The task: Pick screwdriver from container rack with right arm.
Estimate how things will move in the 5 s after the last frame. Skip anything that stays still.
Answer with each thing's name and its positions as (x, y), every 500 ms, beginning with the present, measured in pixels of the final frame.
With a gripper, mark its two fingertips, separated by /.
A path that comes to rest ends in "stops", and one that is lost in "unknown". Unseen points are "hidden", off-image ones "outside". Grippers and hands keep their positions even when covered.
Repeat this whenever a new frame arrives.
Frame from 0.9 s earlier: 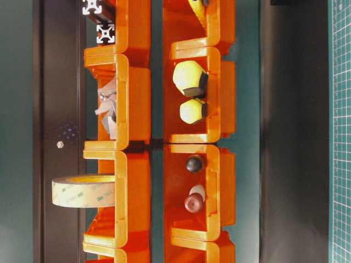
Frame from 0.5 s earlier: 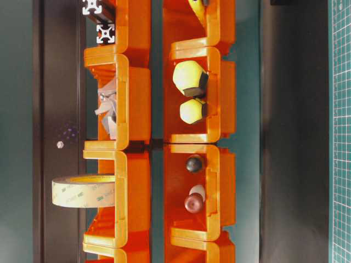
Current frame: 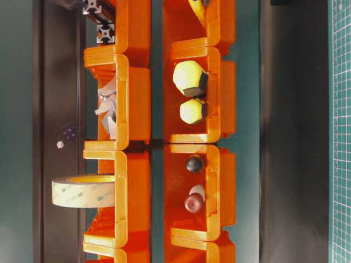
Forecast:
large yellow and black screwdriver: (191, 80) (191, 80) (191, 80) (191, 80) (191, 80) (191, 80) (185, 80) (174, 66) (179, 43) (165, 19) (157, 16)
small yellow and black screwdriver: (194, 111) (194, 111) (194, 111) (194, 111) (194, 111) (194, 111) (193, 110) (194, 111) (192, 109) (193, 118) (193, 121)
black robot gripper: (73, 8)/(81, 3) (118, 47)/(124, 39) (122, 41)/(142, 33) (127, 55)/(193, 42) (157, 79)/(220, 69) (168, 95)/(234, 83) (168, 92)/(212, 86) (157, 74)/(190, 75) (162, 50)/(199, 47) outside outside

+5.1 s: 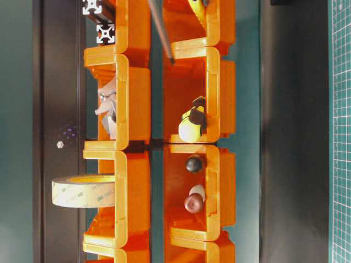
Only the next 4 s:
large yellow and black screwdriver: (156, 16) (287, 45) (338, 77) (340, 99) hidden hidden hidden hidden hidden
black robot gripper: outside outside (322, 91)/(341, 75) (326, 108)/(341, 92) (327, 107)/(337, 93) (328, 105)/(334, 93) (278, 78)/(281, 67) (178, 18)/(183, 10) outside

